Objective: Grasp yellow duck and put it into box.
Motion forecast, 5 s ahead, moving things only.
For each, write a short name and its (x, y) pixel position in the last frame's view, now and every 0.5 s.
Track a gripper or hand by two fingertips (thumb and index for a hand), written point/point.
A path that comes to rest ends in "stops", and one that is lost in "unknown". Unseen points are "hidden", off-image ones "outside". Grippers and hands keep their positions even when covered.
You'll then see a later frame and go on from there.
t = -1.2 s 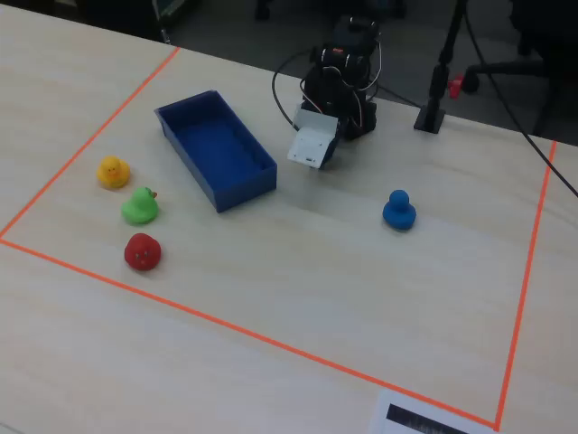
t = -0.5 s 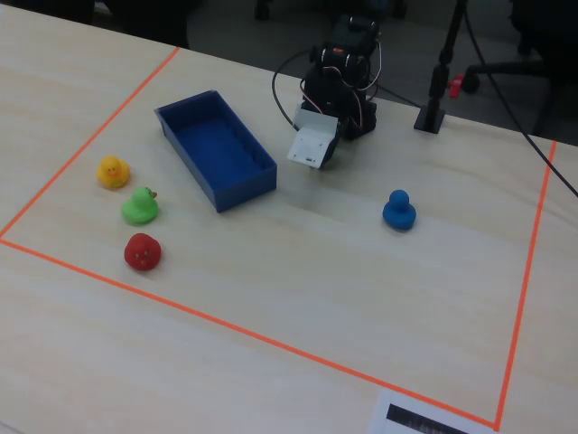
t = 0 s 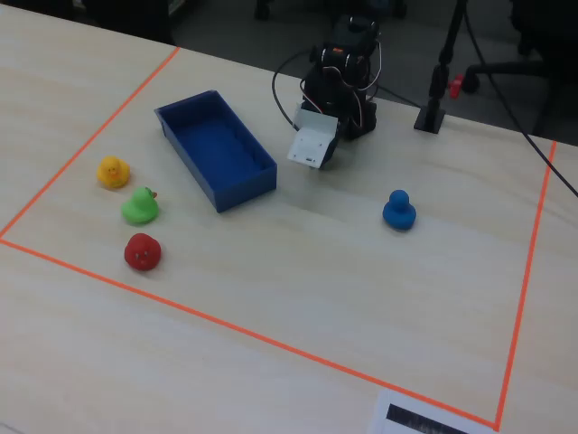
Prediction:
human hand: outside outside outside outside outside outside outside outside (576, 225)/(572, 238) (576, 235)/(562, 246) (576, 241)/(563, 251)
gripper: (314, 169)/(314, 169) (314, 169)/(314, 169) (314, 169)/(314, 169) (314, 169)/(314, 169) (311, 168)/(313, 169) (307, 170)/(307, 170) (250, 127)/(250, 127) (103, 125)/(100, 130) (98, 161)/(93, 179) (100, 168)/(93, 184) (103, 168)/(101, 175)

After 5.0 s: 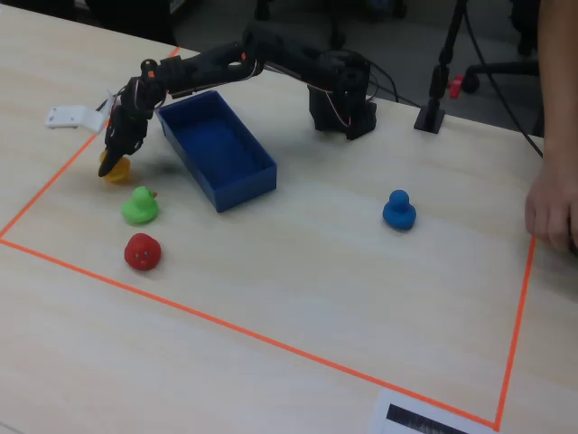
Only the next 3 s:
yellow rubber duck: (115, 167) (130, 144) (169, 116) (220, 102) (221, 128) (204, 160) (204, 160)
gripper: (103, 168)/(101, 175) (110, 162)/(109, 164) (151, 116)/(151, 118) (225, 113)/(224, 116) (205, 128)/(203, 133) (183, 117)/(178, 130) (284, 128)/(284, 128)

